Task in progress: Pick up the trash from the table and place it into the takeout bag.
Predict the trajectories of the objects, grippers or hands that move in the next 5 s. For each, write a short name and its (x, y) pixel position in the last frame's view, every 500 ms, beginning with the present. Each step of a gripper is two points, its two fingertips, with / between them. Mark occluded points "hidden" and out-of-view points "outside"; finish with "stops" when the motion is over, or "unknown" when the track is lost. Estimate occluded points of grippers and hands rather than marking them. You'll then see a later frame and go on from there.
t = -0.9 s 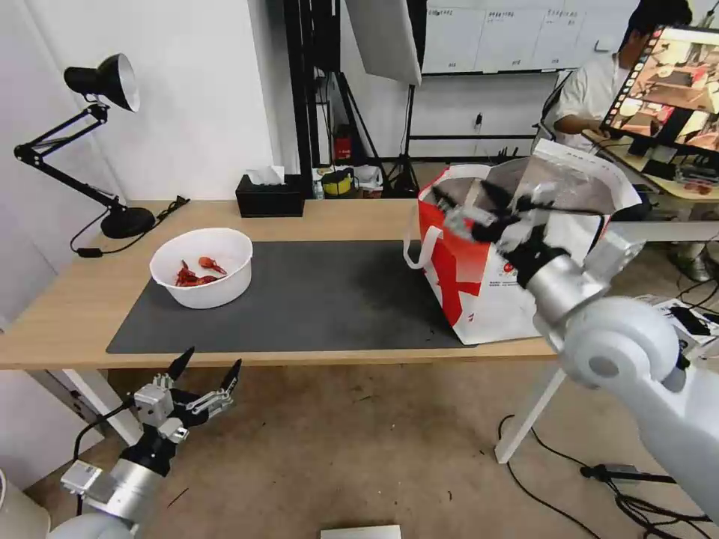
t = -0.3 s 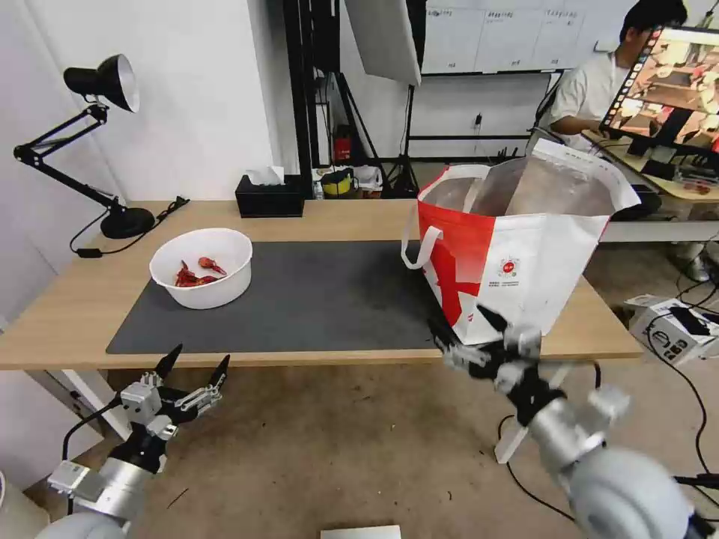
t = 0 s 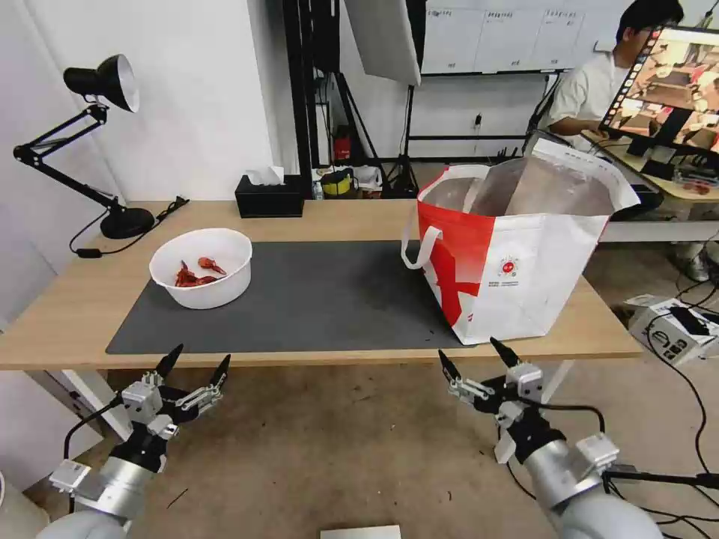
white plastic bowl with crayfish shells: (201, 267) (201, 267) (201, 267) (201, 267) (201, 267) (201, 267) (201, 267) (204, 270) (211, 269) (284, 190) (400, 122)
robot's left gripper: (180, 348)/(229, 358) (180, 350)/(228, 360) (140, 301)/(192, 305) (122, 253)/(170, 250) (114, 253)/(158, 244) (137, 269)/(176, 257) (136, 275)/(174, 266) (161, 272)/(176, 269) (173, 262)/(173, 262) (239, 179)/(239, 179) (359, 94)/(360, 94)
robot's right gripper: (491, 341)/(441, 353) (502, 354)/(452, 363) stops

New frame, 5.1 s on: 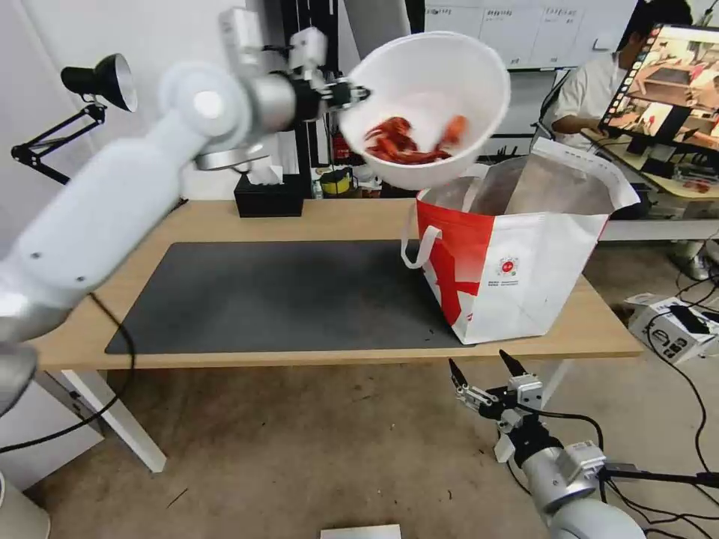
white plastic bowl with crayfish shells: (425, 109) (483, 133) (485, 140) (491, 156) (509, 184) (489, 231) (481, 250) stops
robot's left gripper: (375, 91)/(375, 91) (425, 115)/(426, 115) (431, 126)/(431, 126) (439, 133)/(439, 133) (457, 155)/(457, 155) (454, 176)/(474, 179) (426, 155)/(472, 162) (289, 201)/(330, 207) (231, 251)/(274, 259) (177, 296)/(224, 301) (139, 331)/(189, 332)

